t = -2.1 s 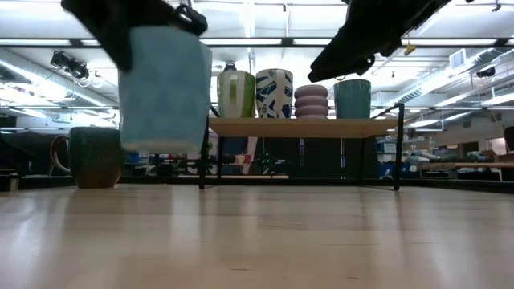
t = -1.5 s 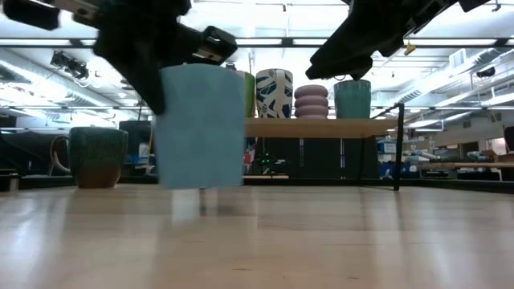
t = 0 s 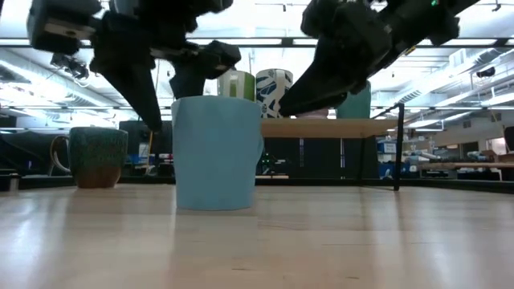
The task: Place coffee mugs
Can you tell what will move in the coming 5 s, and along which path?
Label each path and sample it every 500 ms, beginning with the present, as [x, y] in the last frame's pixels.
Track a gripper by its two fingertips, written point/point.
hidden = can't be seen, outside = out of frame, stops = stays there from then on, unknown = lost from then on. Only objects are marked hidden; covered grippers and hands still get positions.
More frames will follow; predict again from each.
robot's left gripper: [193, 132]/[160, 134] [191, 105]/[163, 102] [192, 104]/[167, 98] [209, 86]/[182, 78] [211, 83]/[184, 75] [204, 101]/[182, 101] [201, 77]/[184, 72] [193, 70]/[175, 58] [175, 62]/[150, 46] [135, 58]/[100, 33] [135, 122]/[103, 110]
robot's right gripper: [281, 105]/[282, 113] [263, 131]/[266, 132] [255, 125]/[256, 126] [251, 118]/[251, 122] [255, 145]/[252, 148] [268, 143]/[263, 152] [286, 129]/[284, 142] [307, 63]/[288, 96] [308, 90]/[287, 97] [296, 114]/[279, 108] [293, 135]/[279, 133]

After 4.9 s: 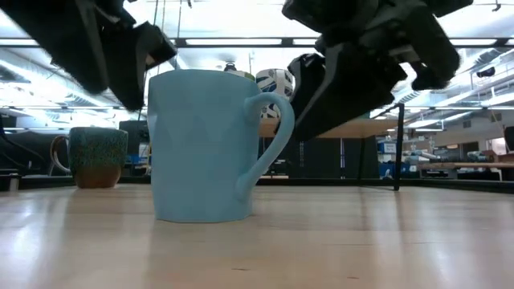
light blue mug: [214, 146] [233, 147] [256, 149] [257, 149] [278, 149] [316, 149] [331, 149] [341, 137] [351, 109] [361, 81] [350, 72]
robot's left gripper: [135, 107]/[102, 92] [179, 131]/[163, 130] [209, 131]/[200, 134] [184, 120]/[165, 113] [215, 146]/[201, 145] [264, 145]/[259, 144] [261, 131]/[251, 127] [273, 125]/[266, 121] [242, 93]/[231, 86] [232, 58]/[220, 50] [256, 21]/[240, 7]
robot's right gripper: [291, 135]/[277, 131] [305, 114]/[286, 123] [330, 96]/[303, 112] [337, 67]/[307, 88] [346, 51]/[314, 72] [336, 63]/[315, 76] [385, 90]/[352, 101] [369, 127]/[346, 128] [376, 134]/[365, 133] [387, 74]/[380, 74] [368, 54]/[363, 55]

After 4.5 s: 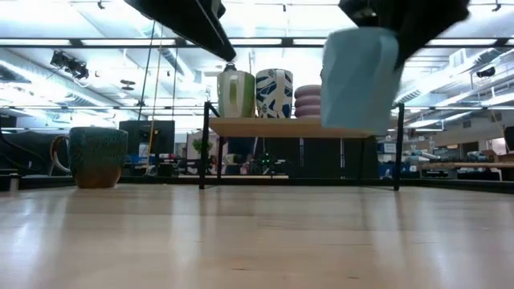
light blue mug: [361, 81] [350, 72] [337, 67] [325, 69] [320, 88] [316, 94] [312, 97] [313, 97] [314, 98] [316, 98] [319, 97]
robot's left gripper: [232, 58]/[220, 50] [256, 21]/[240, 7] [252, 79]/[239, 71] [236, 88]/[224, 82] [237, 97]/[228, 91] [239, 98]/[231, 92] [238, 99]/[231, 92] [238, 99]/[230, 93] [232, 81]/[223, 72] [214, 88]/[208, 80] [211, 80]/[205, 71]
robot's right gripper: [387, 74]/[380, 74] [368, 54]/[363, 55] [351, 56]/[347, 56] [335, 62]/[332, 62] [328, 80]/[326, 79] [324, 84]/[322, 84] [321, 88]/[318, 88] [319, 87]/[315, 88] [325, 81]/[319, 83] [335, 75]/[329, 76] [340, 70]/[335, 71]

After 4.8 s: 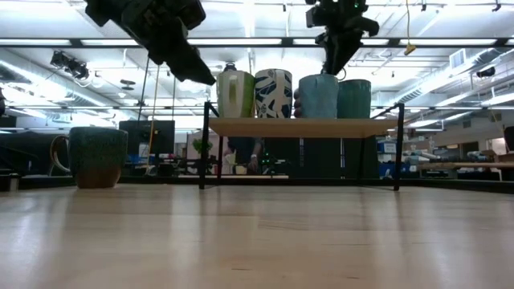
robot's left gripper: [215, 82]/[209, 74] [212, 75]/[206, 67] [210, 76]/[204, 68] [211, 76]/[205, 68] [208, 79]/[202, 70] [155, 113]/[151, 110] [120, 127]/[118, 128] [112, 109]/[112, 110] [88, 128]/[85, 129] [85, 140]/[81, 141] [101, 136]/[101, 136]
robot's right gripper: [333, 73]/[328, 74] [345, 74]/[342, 75] [343, 93]/[341, 93] [337, 98]/[336, 97] [333, 96]/[333, 95] [338, 64]/[339, 64] [329, 36]/[328, 40] [325, 38]/[323, 42] [316, 46]/[314, 50] [313, 41]/[311, 46] [316, 36]/[313, 42]

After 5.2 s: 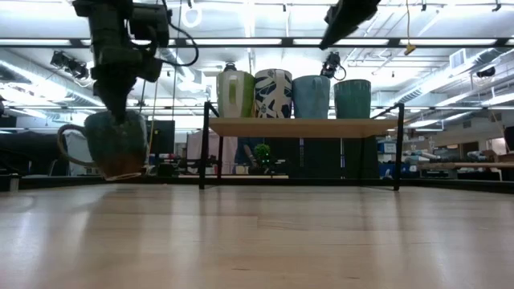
speckled teal and brown mug: [110, 144] [133, 135] [165, 132] [199, 137] [233, 136] [250, 144] [255, 149] [266, 149] stops
robot's left gripper: [119, 124]/[119, 124] [142, 109]/[143, 108] [172, 102]/[173, 101] [208, 106]/[208, 104] [240, 103]/[240, 101] [253, 113]/[253, 112] [252, 124]/[251, 123] [265, 120]/[263, 118] [269, 116]/[266, 113] [243, 106]/[239, 106] [228, 119]/[227, 120]
robot's right gripper: [324, 42]/[320, 47] [334, 44]/[330, 49] [342, 38]/[337, 44] [362, 43]/[355, 48] [378, 62]/[372, 67] [388, 57]/[382, 65] [388, 49]/[381, 59] [388, 49]/[380, 58] [380, 56]/[372, 62] [372, 58]/[365, 63] [371, 54]/[363, 59]

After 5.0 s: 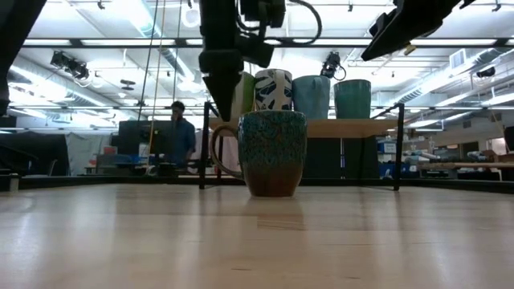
speckled teal and brown mug: [267, 153] [264, 153] [263, 153] [279, 152] [285, 152] stops
robot's left gripper: [228, 119]/[227, 120] [221, 139]/[220, 139] [220, 135]/[216, 135] [258, 122]/[255, 116] [282, 108]/[277, 100] [289, 116]/[280, 108] [325, 107]/[321, 102] [296, 98]/[290, 93] [268, 102]/[259, 99] [240, 96]/[232, 93] [221, 97]/[214, 94]
robot's right gripper: [371, 54]/[363, 59] [371, 50]/[363, 56] [371, 49]/[363, 56] [368, 46]/[361, 54] [368, 47]/[361, 54] [366, 44]/[359, 52] [366, 45]/[359, 52] [347, 66]/[342, 72] [328, 59]/[323, 67] [331, 61]/[318, 65] [329, 107]/[312, 101]

